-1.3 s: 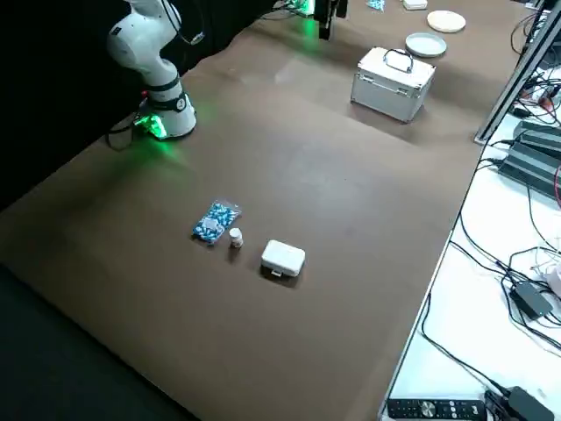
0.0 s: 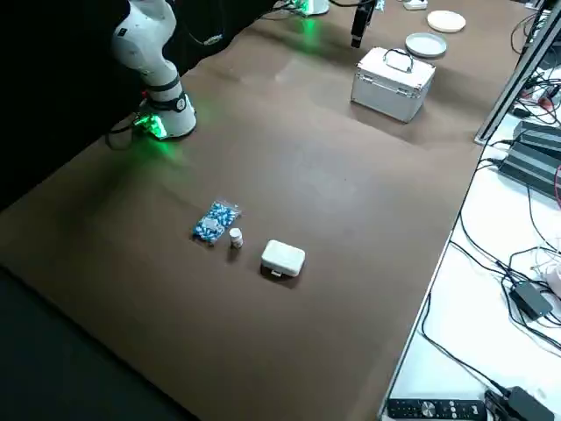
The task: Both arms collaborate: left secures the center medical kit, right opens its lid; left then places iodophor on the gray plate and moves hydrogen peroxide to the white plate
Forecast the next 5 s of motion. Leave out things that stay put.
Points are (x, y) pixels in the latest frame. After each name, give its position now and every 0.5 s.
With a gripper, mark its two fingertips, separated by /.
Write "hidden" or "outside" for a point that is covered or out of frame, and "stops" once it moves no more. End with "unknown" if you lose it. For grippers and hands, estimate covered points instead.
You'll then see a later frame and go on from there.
left gripper: (362, 24)/(355, 46) (374, 16)/(367, 38) (386, 29)/(391, 46) (398, 46)/(418, 58) (396, 50)/(417, 60) (392, 52)/(413, 60) (391, 53)/(412, 61) (391, 54)/(412, 62) (390, 55)/(411, 64) stops
right gripper: (404, 2)/(415, 4) (411, 12)/(421, 23) (414, 16)/(424, 30) (417, 17)/(426, 33) stops

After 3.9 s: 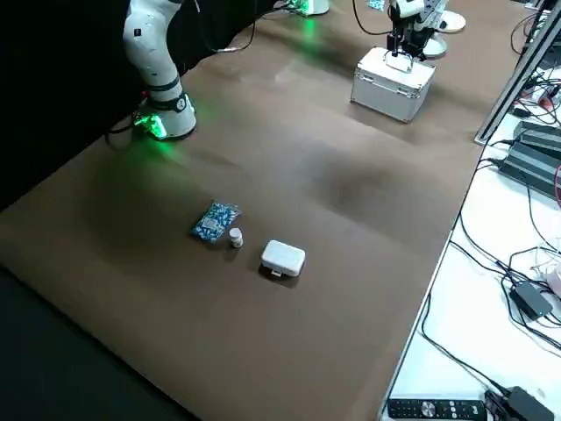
left gripper: (390, 54)/(411, 63) (390, 57)/(410, 65) (389, 59)/(409, 67) (392, 59)/(404, 64) (395, 60)/(399, 61) (395, 59)/(398, 61) (394, 58)/(397, 60) (393, 57)/(397, 58) (389, 60)/(393, 62) (384, 66)/(388, 68) (381, 72)/(385, 74)

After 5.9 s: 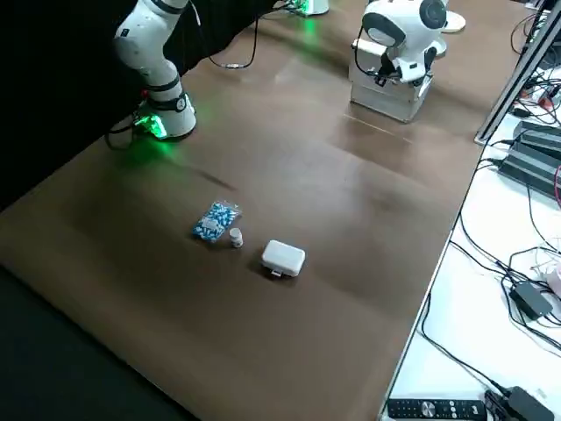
left gripper: (378, 83)/(381, 85) (371, 91)/(379, 93) (364, 98)/(377, 100) (358, 96)/(370, 101) (353, 75)/(354, 87) (347, 54)/(339, 73) (340, 47)/(329, 68) (333, 42)/(320, 63) (325, 36)/(310, 59) stops
right gripper: (416, 20)/(426, 35) (408, 23)/(420, 37) (400, 26)/(415, 38) (392, 30)/(409, 41) (383, 34)/(402, 44) (375, 38)/(395, 47) (377, 44)/(390, 54) (381, 50)/(385, 60) (384, 55)/(380, 67) (381, 59)/(376, 71) (379, 61)/(375, 72)

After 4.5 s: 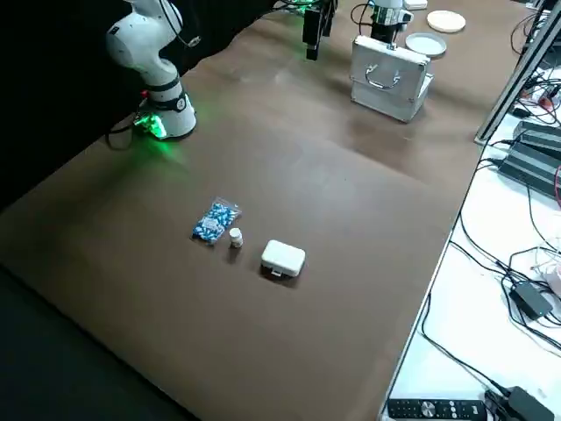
right gripper: (380, 60)/(376, 71) (379, 61)/(375, 72) (378, 62)/(374, 74) (378, 64)/(373, 75) (377, 67)/(373, 77) (377, 69)/(373, 79) (378, 71)/(375, 79) (379, 73)/(376, 79) (383, 64)/(380, 70) (386, 55)/(384, 61) (403, 43)/(408, 47)

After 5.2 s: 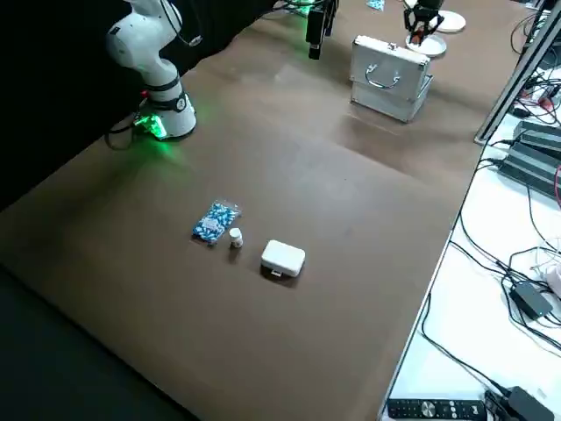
brown iodophor bottle with orange cap: (416, 39) (451, 16) hidden hidden hidden hidden hidden (440, 16) (434, 26) (429, 33) (428, 34)
right gripper: (413, 38)/(422, 41) (446, 17)/(455, 20) outside outside outside outside outside (436, 7)/(444, 11) (430, 17)/(438, 20) stops

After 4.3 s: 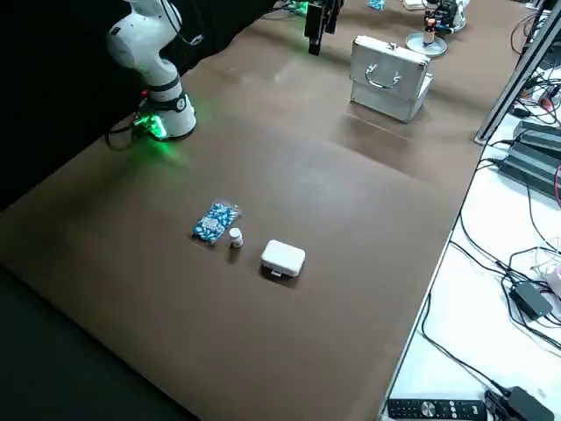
right gripper: (425, 23)/(434, 26) (426, 20)/(437, 23) (426, 16)/(440, 20) (427, 14)/(442, 18) outside (432, 0)/(435, 5) (422, 2)/(424, 11) (407, 8)/(408, 22) (404, 21)/(404, 35) (402, 34)/(400, 48) (400, 43)/(397, 57)

